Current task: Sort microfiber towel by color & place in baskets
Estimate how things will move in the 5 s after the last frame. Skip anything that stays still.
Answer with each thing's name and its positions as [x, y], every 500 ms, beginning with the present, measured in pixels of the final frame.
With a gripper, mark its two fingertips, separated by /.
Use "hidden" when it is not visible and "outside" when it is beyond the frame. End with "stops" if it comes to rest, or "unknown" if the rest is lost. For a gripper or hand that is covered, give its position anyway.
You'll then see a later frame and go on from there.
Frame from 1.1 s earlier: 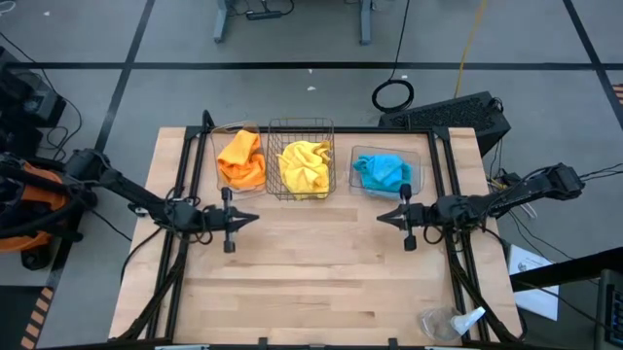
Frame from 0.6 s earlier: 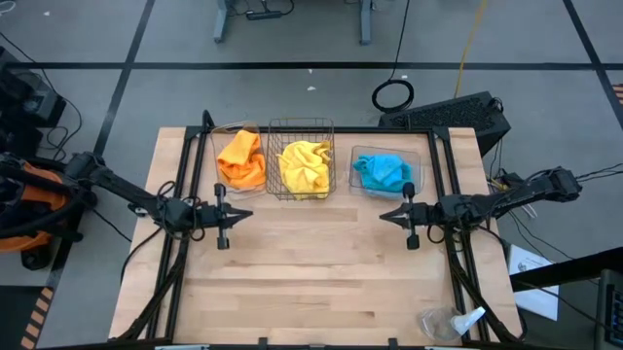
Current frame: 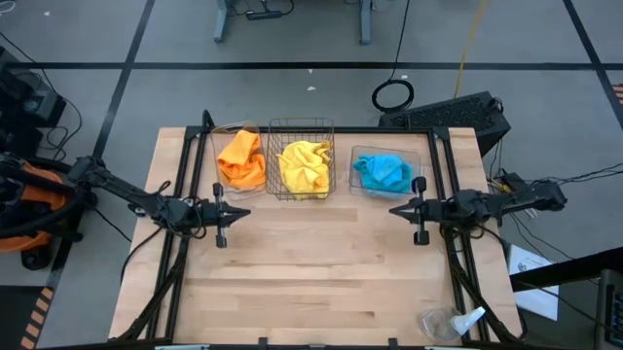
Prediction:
robot's left gripper: [250, 213]/[250, 213] [251, 214]/[251, 214] [251, 213]/[251, 213] [249, 205]/[249, 205] [249, 210]/[249, 210] [251, 204]/[251, 204] [245, 199]/[245, 199] [244, 207]/[244, 207] stops

